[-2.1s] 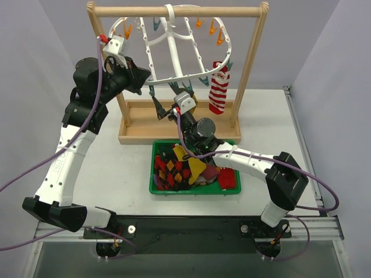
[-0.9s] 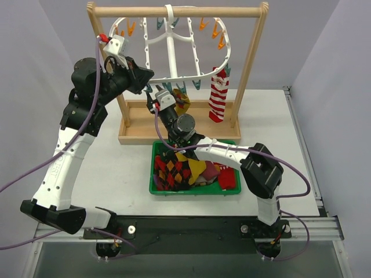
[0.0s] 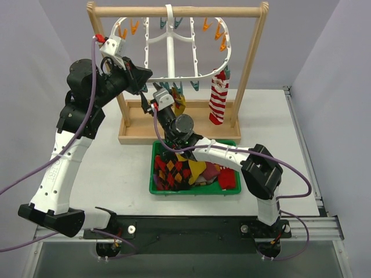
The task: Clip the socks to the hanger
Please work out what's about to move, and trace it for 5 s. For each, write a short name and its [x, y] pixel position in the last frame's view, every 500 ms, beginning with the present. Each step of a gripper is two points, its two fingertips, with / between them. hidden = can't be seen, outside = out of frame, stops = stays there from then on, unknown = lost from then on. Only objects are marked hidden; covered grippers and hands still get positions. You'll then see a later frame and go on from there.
white round clip hanger: [170, 43] [170, 45] [170, 50] [171, 51] [172, 52] [170, 53] [172, 52] stops
red and white striped sock: [219, 96] [218, 90] [222, 81] [224, 80] [226, 79] [225, 80] [225, 78] [224, 77] [223, 78] [225, 76] [226, 76]
mustard yellow patterned sock: [179, 104] [184, 103] [200, 100] [201, 102] [200, 104] [204, 102] stops
robot's left gripper: [151, 71]/[151, 72] [150, 72]/[151, 72] [156, 89]/[158, 90] [161, 91]/[163, 93] [165, 110]/[167, 113] [162, 100]/[167, 108] [157, 98]/[164, 107] [135, 79]/[154, 88] [138, 79]/[155, 84] [142, 81]/[157, 83] [148, 82]/[153, 83]
robot's right gripper: [140, 90]/[151, 84] [143, 86]/[146, 85] [162, 88]/[165, 87] [175, 78]/[177, 77] [172, 84]/[174, 83] [171, 77]/[174, 76] [171, 88]/[173, 87] [174, 87]/[177, 86] stops

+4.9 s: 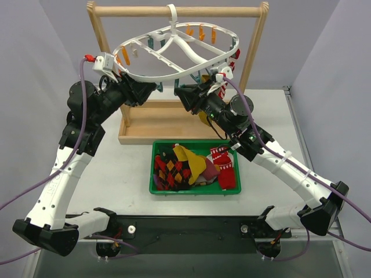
white round clip hanger: [175, 52] [172, 52] [171, 52] [171, 52] [171, 52] [171, 52] [170, 52] [169, 52] [167, 51] stops
red and white striped sock: [227, 75] [223, 78] [222, 80] [222, 80] [222, 80] [223, 80] [222, 80] [220, 81] [220, 82] stops
robot's left gripper: [146, 83]/[155, 84] [148, 82]/[151, 82] [146, 102]/[151, 103] [145, 94]/[156, 96] [148, 91]/[159, 92] [151, 87]/[157, 87] [151, 82]/[156, 83] [154, 82]/[156, 82] [152, 82]/[156, 82] [149, 81]/[156, 81] [147, 80]/[154, 80]

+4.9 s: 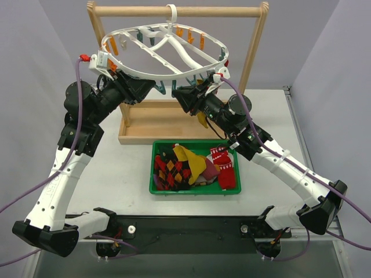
red and white striped sock: [218, 83] [219, 83] [220, 83] [218, 85] [224, 85] [228, 80] [220, 83] [218, 81] [221, 82] [224, 84] [221, 85]
robot's left gripper: [147, 80]/[154, 80] [148, 80]/[154, 80] [153, 81]/[154, 81] [152, 79]/[155, 79] [148, 86]/[152, 87] [148, 92]/[151, 91] [145, 90]/[153, 89] [149, 86]/[149, 86] [148, 85]/[149, 85] stops
robot's right gripper: [174, 91]/[176, 89] [173, 92]/[175, 90] [172, 93]/[174, 91] [172, 94]/[174, 92] [167, 97]/[169, 95] [167, 99]/[169, 97] [168, 99]/[170, 98] [168, 99]/[170, 98] [176, 108]/[184, 101] [157, 114]/[164, 104] [153, 101]/[160, 92]

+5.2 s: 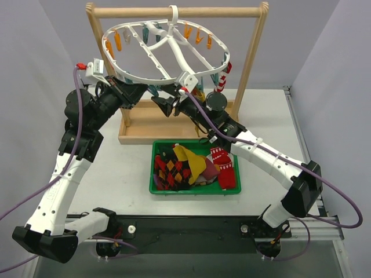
robot's left gripper: [146, 85]/[146, 85] [145, 85]/[146, 85] [143, 87]/[151, 87] [143, 87]/[155, 88] [146, 85]/[151, 85] [146, 85]/[151, 84] [148, 85]/[152, 85] [148, 85]/[152, 86] [147, 85]/[152, 85] [146, 84]/[150, 84] [144, 82]/[148, 82]
robot's right gripper: [152, 97]/[157, 89] [151, 95]/[152, 92] [150, 94]/[152, 91] [147, 96]/[149, 93] [146, 95]/[148, 93] [146, 95]/[148, 93] [147, 94]/[151, 89] [147, 94]/[149, 92] [145, 95]/[147, 93] [144, 94]/[146, 92] [141, 96]/[145, 92]

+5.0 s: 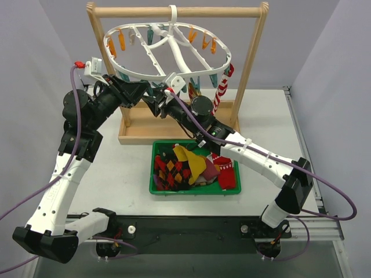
red and white striped sock: [222, 88] [221, 87] [232, 85] [211, 81] [227, 87] [217, 84] [222, 85] stops
robot's left gripper: [144, 82]/[148, 82] [143, 83]/[148, 83] [142, 88]/[146, 88] [143, 90]/[148, 90] [144, 90]/[148, 91] [144, 90]/[149, 91] [144, 90]/[149, 90] [144, 89]/[148, 89] [142, 89]/[150, 90] [143, 89]/[150, 90] [137, 92]/[146, 93]
robot's right gripper: [141, 96]/[145, 92] [154, 95]/[159, 89] [158, 95]/[162, 92] [147, 112]/[152, 107] [141, 107]/[147, 99] [144, 104]/[151, 96] [145, 102]/[147, 100] stops

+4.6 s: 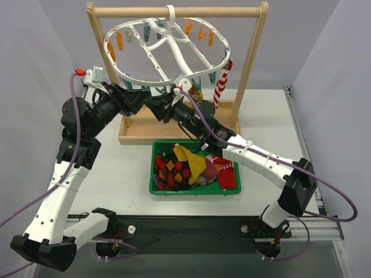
robot's left gripper: [141, 90]/[149, 91] [137, 92]/[145, 92] [139, 89]/[149, 89] [143, 86]/[149, 86] [145, 86]/[146, 86] [146, 85]/[146, 85] [145, 84]/[145, 84] [145, 91]/[145, 91] stops
robot's right gripper: [145, 102]/[147, 100] [146, 102]/[147, 100] [145, 102]/[147, 100] [144, 102]/[146, 100] [144, 101]/[146, 100] [160, 117]/[165, 112] [180, 151]/[188, 144] [168, 143]/[175, 136] [179, 145]/[184, 139] [179, 153]/[182, 149] [178, 150]/[178, 150]

